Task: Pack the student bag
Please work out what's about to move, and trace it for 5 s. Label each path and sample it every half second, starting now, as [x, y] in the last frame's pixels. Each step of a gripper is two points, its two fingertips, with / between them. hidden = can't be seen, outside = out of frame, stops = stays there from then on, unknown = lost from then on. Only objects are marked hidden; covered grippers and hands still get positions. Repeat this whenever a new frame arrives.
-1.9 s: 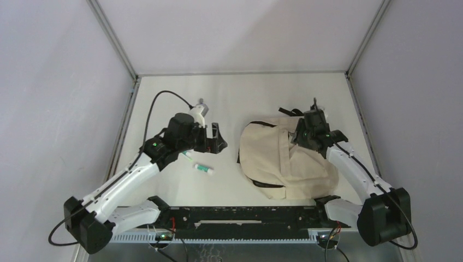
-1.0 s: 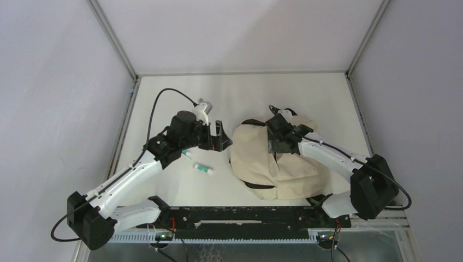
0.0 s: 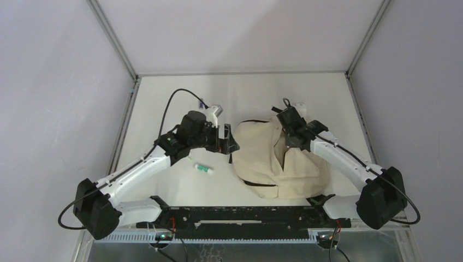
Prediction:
small purple and white item: [201, 103] [201, 103] [201, 103] [201, 103] [201, 103] hidden hidden hidden hidden [207, 107] [233, 122]
robot's left gripper: [223, 143]/[239, 147] [226, 146]/[242, 150] [228, 148]/[244, 153] [228, 148]/[244, 153] [228, 148]/[244, 153] [229, 148]/[245, 153] [213, 132]/[231, 131] [189, 102]/[207, 100] [196, 105]/[208, 103] [203, 106]/[203, 106] [246, 121]/[246, 121]
robot's right gripper: [294, 142]/[295, 142] [278, 145]/[293, 144] [281, 149]/[297, 148] [274, 154]/[291, 152] [277, 153]/[292, 151] [294, 149]/[299, 148] [294, 148]/[294, 148] [290, 150]/[290, 150] stops

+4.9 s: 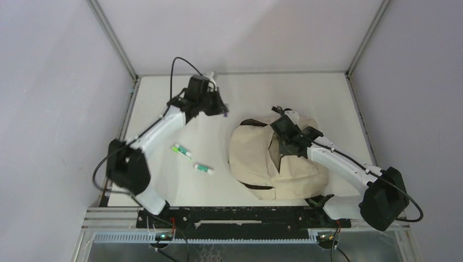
small purple and white item: [225, 112] [259, 154] hidden hidden hidden hidden hidden hidden hidden hidden hidden
green and white glue stick: [183, 151] hidden hidden hidden hidden hidden [183, 151] [183, 151] [185, 149] [187, 146] [218, 145]
robot's left gripper: [227, 111]/[227, 111] [261, 154]/[261, 154] [275, 154]/[279, 153] [270, 147]/[276, 146] [199, 154]/[211, 150] [179, 154]/[190, 147] [182, 151]/[191, 146] [182, 149]/[191, 143] [182, 150]/[189, 145] [189, 144]/[191, 142] [218, 137]/[218, 137]

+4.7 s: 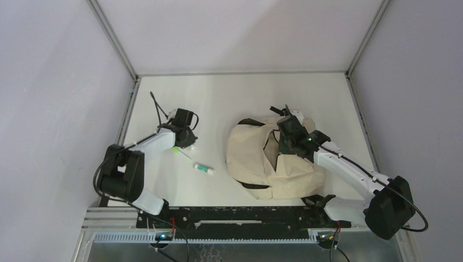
green and white glue stick: [187, 144] [240, 145] [267, 152] [274, 154] stops
green and white glue stick: [204, 169] [204, 169] [204, 169] [204, 169] [204, 169] [204, 169] [205, 170] [219, 156] [249, 148] [268, 150] [270, 151]
robot's left gripper: [191, 143]/[191, 143] [242, 147]/[242, 147] [270, 145]/[275, 144] [261, 145]/[266, 145] [205, 162]/[220, 155] [194, 174]/[208, 165] [200, 173]/[209, 168] [211, 161]/[211, 161] [257, 149]/[258, 148] [271, 147]/[279, 146] [251, 141]/[261, 140]

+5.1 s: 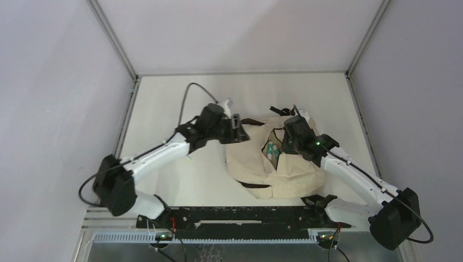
pen with lime green cap: [183, 154] hidden [183, 154] [223, 149] [261, 145] [277, 148] [275, 150] [273, 151] hidden hidden hidden
robot's left gripper: [238, 139]/[249, 138] [179, 160]/[195, 151] [182, 158]/[186, 155] [212, 147]/[212, 147] [260, 151]/[260, 151] [275, 153]/[276, 153] [266, 151]/[274, 151] [245, 139]/[253, 137] [247, 142]/[253, 140] [248, 143]/[254, 142] [250, 147]/[257, 146]
robot's right gripper: [283, 146]/[283, 146] [282, 147]/[282, 147] [282, 147]/[282, 147] [282, 147]/[282, 147] [282, 146]/[282, 146] [282, 146]/[282, 146] [282, 146]/[282, 146] [271, 159]/[281, 159] [287, 141]/[288, 141] [278, 156]/[278, 156] [277, 136]/[277, 136]

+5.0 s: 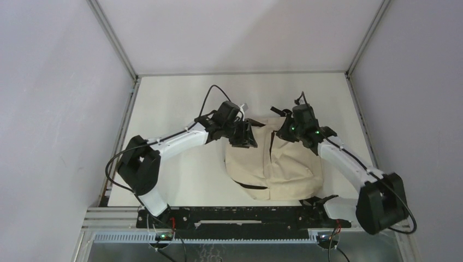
robot's left gripper: [250, 147]/[257, 146] [250, 147]/[257, 146] [250, 147]/[257, 146] [250, 147]/[257, 146] [244, 145]/[253, 144] [251, 130]/[263, 128] [263, 128]/[272, 124] [272, 128]/[274, 127] [272, 128]/[275, 127] [270, 133]/[277, 131] [274, 133]/[274, 133]
robot's right gripper: [277, 134]/[278, 134] [276, 138]/[278, 138] [278, 130]/[283, 132] [280, 130]/[283, 132] [279, 120]/[279, 120] [275, 122]/[275, 122] [279, 130]/[279, 130] [278, 132]/[278, 132] [279, 132]/[279, 132] [279, 133]/[279, 133] [277, 137]/[277, 137]

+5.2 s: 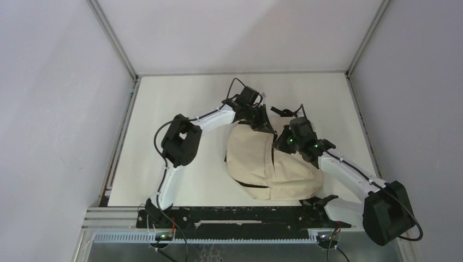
robot's left gripper: [274, 133]/[274, 133] [272, 131]/[272, 131] [273, 130]/[273, 130] [274, 129]/[274, 129] [274, 129]/[274, 129] [274, 129]/[274, 129] [273, 128]/[273, 128] stops
robot's right gripper: [273, 145]/[273, 145] [273, 158]/[273, 158] [280, 142]/[286, 145] [272, 136]/[277, 141] [275, 135]/[275, 135] [275, 135]/[275, 135] [274, 147]/[274, 147] [273, 160]/[273, 160] [279, 145]/[279, 145] [277, 131]/[281, 134] [271, 130]/[275, 132]

